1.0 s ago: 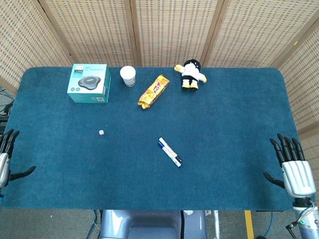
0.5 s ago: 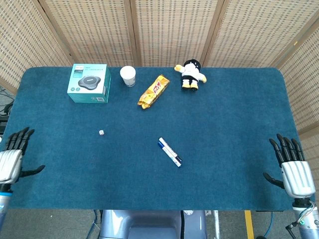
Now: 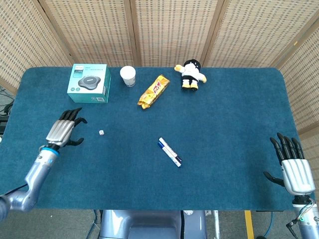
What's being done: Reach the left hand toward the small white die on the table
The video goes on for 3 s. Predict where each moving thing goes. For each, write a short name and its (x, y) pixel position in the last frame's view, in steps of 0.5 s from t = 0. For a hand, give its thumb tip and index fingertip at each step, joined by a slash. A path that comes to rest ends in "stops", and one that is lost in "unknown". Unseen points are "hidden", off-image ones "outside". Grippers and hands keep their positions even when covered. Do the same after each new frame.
small white die: (102, 132) (102, 132) (102, 132) (101, 131) (101, 129) (103, 125) (111, 136)
left robot hand: (83, 139)/(87, 122) (96, 134)/(97, 126) (99, 135)/(100, 129) (101, 134)/(102, 129) (101, 132)/(102, 127) (99, 125)/(100, 114) (94, 121)/(94, 90)

